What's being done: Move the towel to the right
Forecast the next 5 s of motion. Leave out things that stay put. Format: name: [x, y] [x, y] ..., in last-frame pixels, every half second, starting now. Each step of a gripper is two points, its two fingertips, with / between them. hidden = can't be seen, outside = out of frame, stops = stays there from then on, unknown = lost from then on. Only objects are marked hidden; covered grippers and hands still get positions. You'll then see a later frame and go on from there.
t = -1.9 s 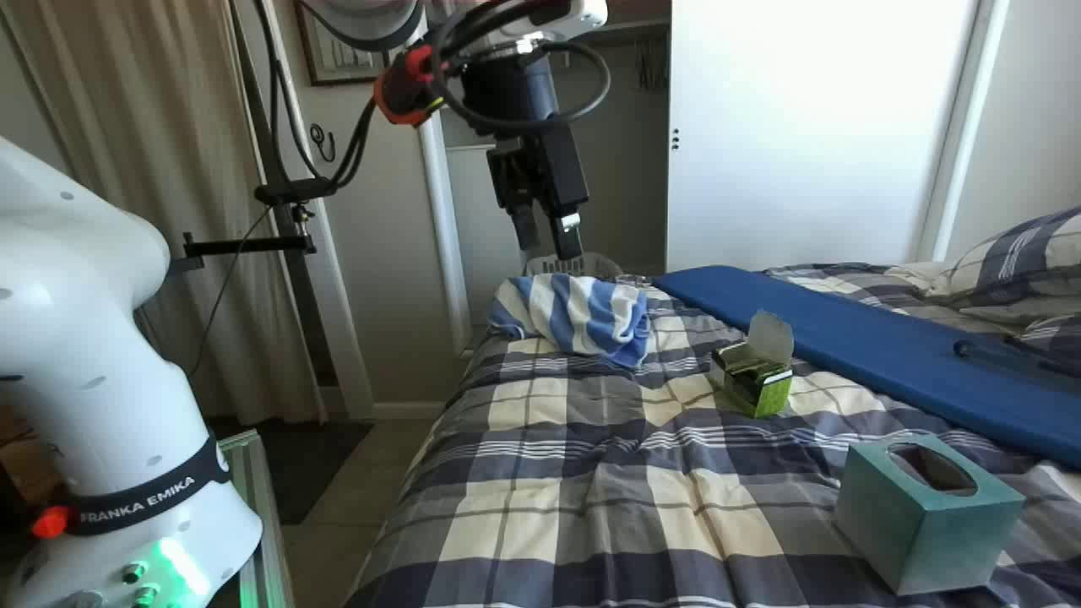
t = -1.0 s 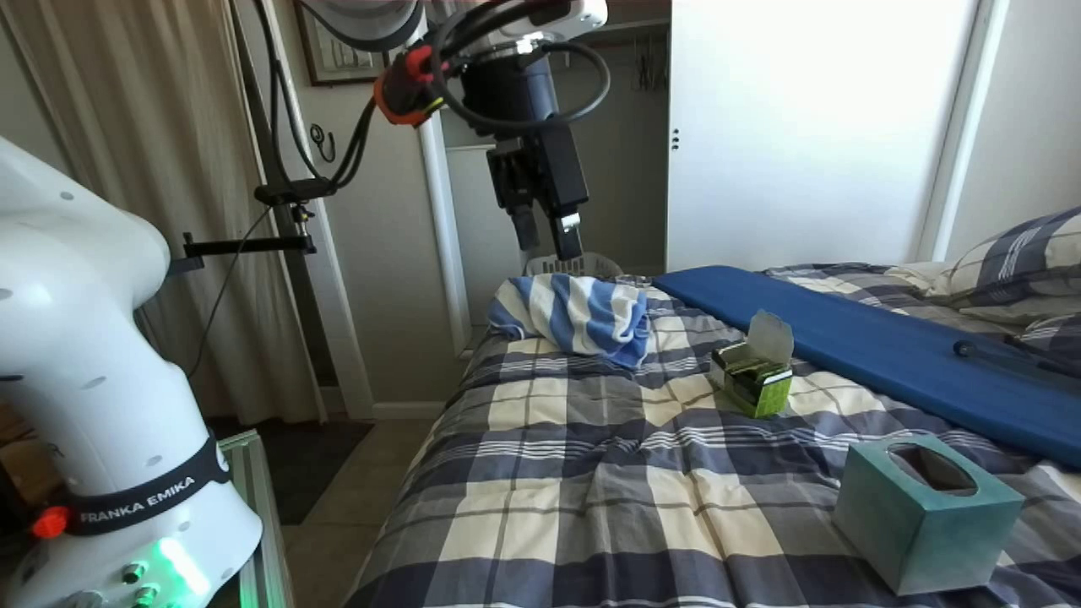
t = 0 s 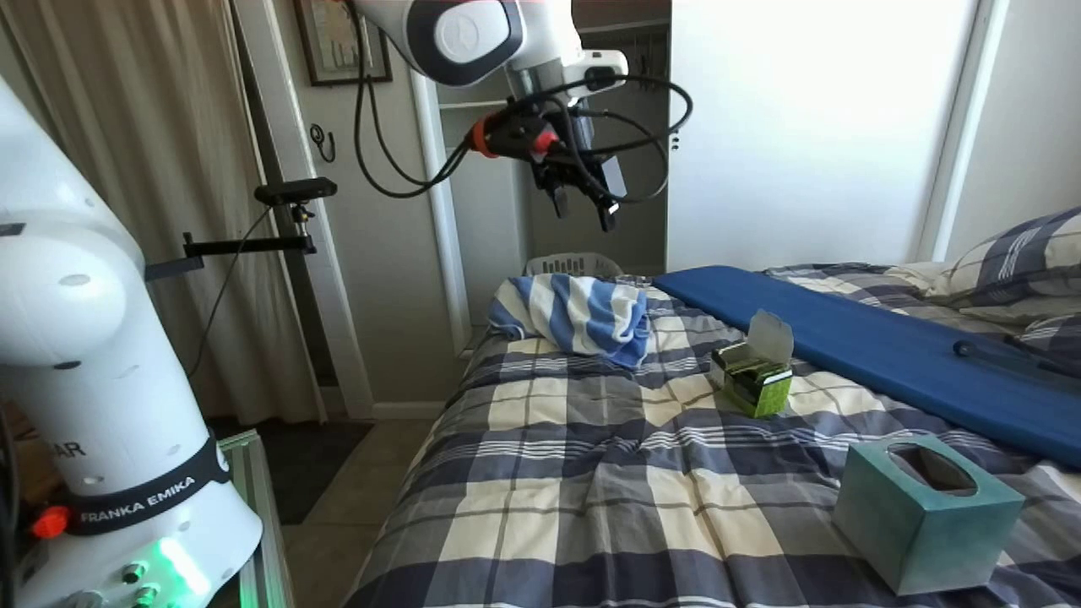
gripper: [610, 228]/[568, 216] [612, 252]/[575, 234] [619, 252]/[582, 234] [649, 267]/[613, 247] [662, 277]/[628, 256] [663, 289]/[632, 264] [646, 298]/[618, 272] [646, 297]/[619, 271] [655, 329]/[628, 301] [637, 372]/[614, 340] [635, 380]/[614, 347]

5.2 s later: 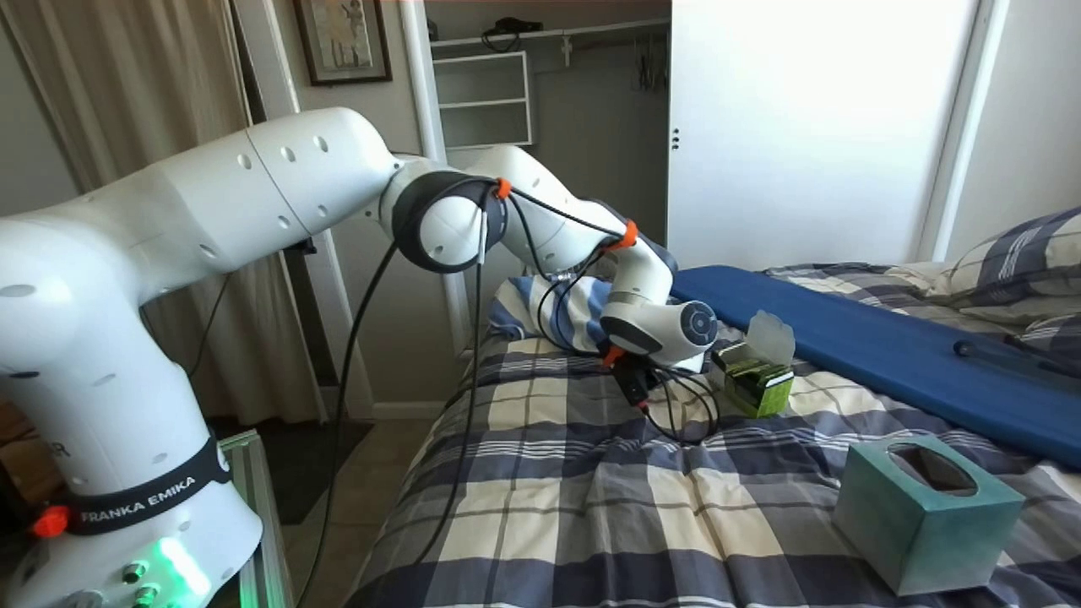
blue and white striped towel: [573, 317] [573, 317] [573, 317] [573, 317] [573, 314] [581, 311] [604, 323] [617, 312] [625, 287] [631, 256] [604, 269]
gripper: [636, 381]/[616, 348] [635, 380]/[618, 348] [629, 368]/[622, 352] [630, 355]/[630, 354] [625, 340]/[624, 339] [657, 327]/[656, 326] [665, 317]/[664, 316] [607, 267]/[606, 267] [621, 134]/[620, 135] [631, 55]/[629, 56] [626, 53]/[625, 54]

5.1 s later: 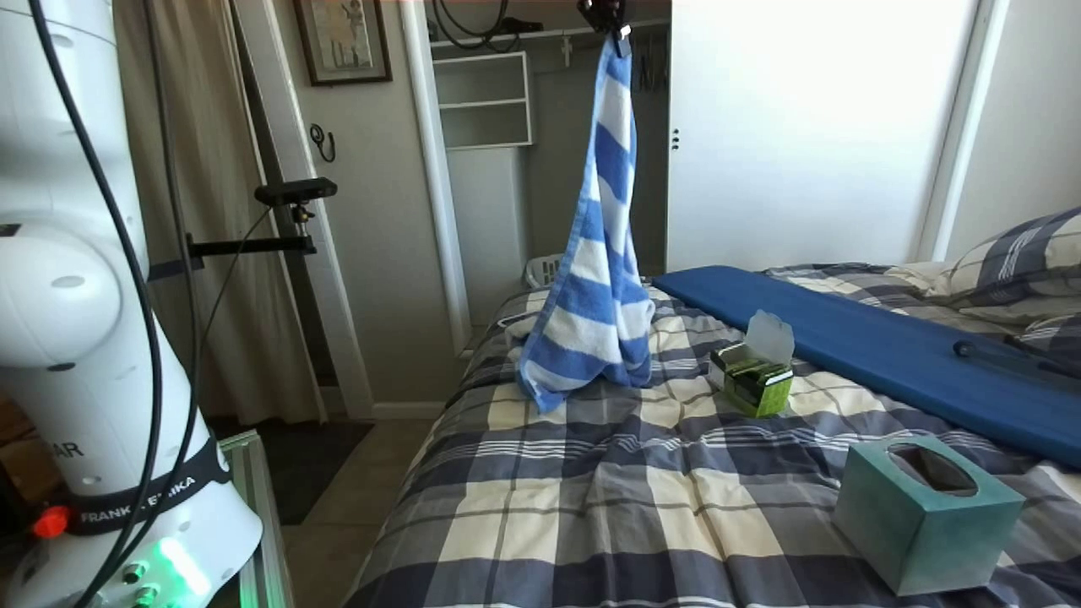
blue and white striped towel: [595, 275] [609, 276] [626, 278] [639, 286] [668, 324] [651, 347] [637, 351] [669, 343] [687, 386] [671, 458] [671, 458]
gripper: [628, 53]/[626, 54] [663, 67]/[662, 69] [720, 53]/[718, 56] [720, 65]/[718, 68] [796, 167]/[793, 172] [790, 223]/[759, 258] [717, 145]/[654, 215] [869, 69]/[789, 179] [894, 176]/[830, 239] [815, 267]/[786, 281] [631, 204]/[625, 225]

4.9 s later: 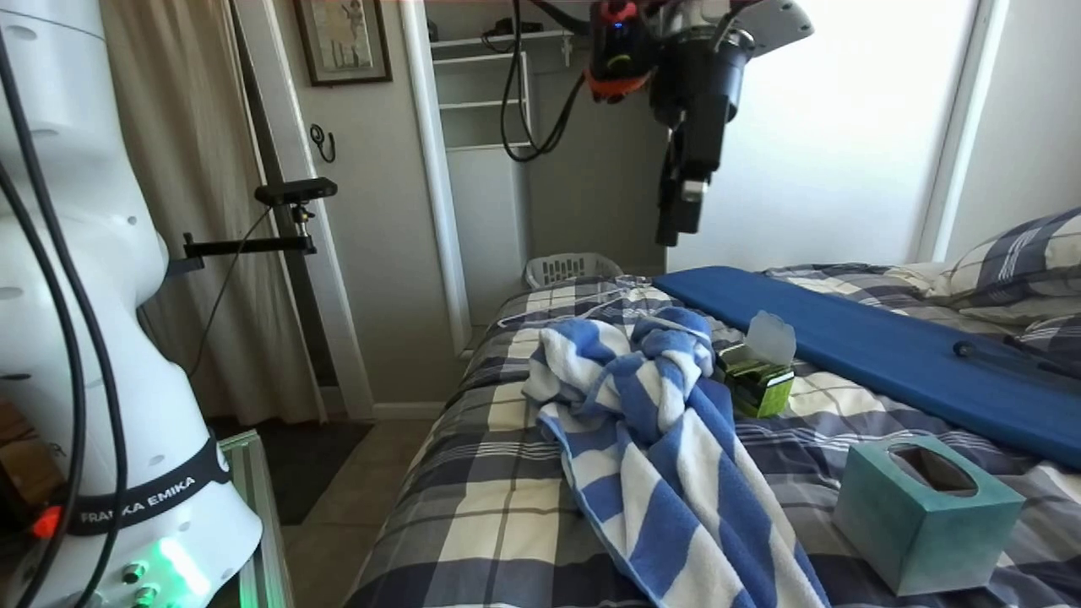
gripper: [684, 229]/[668, 244] [583, 164]/[583, 190] [585, 176]/[584, 200] [525, 288]/[536, 281] [499, 382]/[523, 349] [505, 379]/[528, 346] [488, 429]/[514, 387] [499, 436]/[520, 387] [499, 424]/[513, 375] [501, 422]/[516, 373] [506, 441]/[522, 392]

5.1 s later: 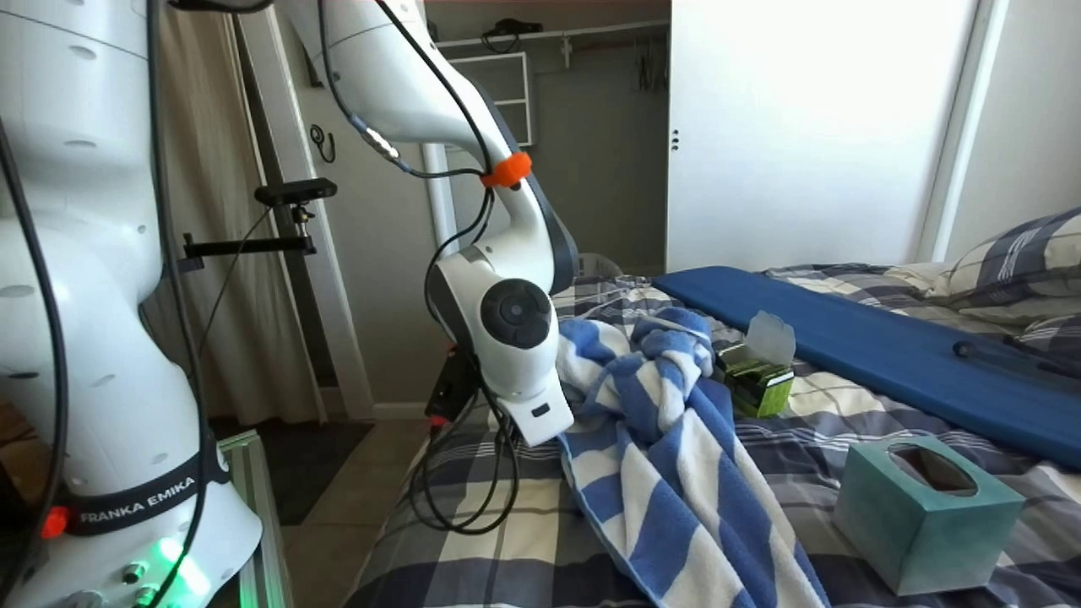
blue and white striped towel: [671, 458] [671, 458] [671, 458] [670, 459] [665, 466] [659, 476] [647, 488] [631, 504] [621, 514] [613, 522] [613, 522]
gripper: [509, 444]/[525, 394] [532, 446]/[541, 402] [541, 434]/[542, 416] [546, 425]/[546, 420] [536, 445]/[538, 440] [502, 490]/[506, 485] [538, 553]/[543, 546] outside outside [403, 502]/[470, 490] [440, 432]/[499, 412]

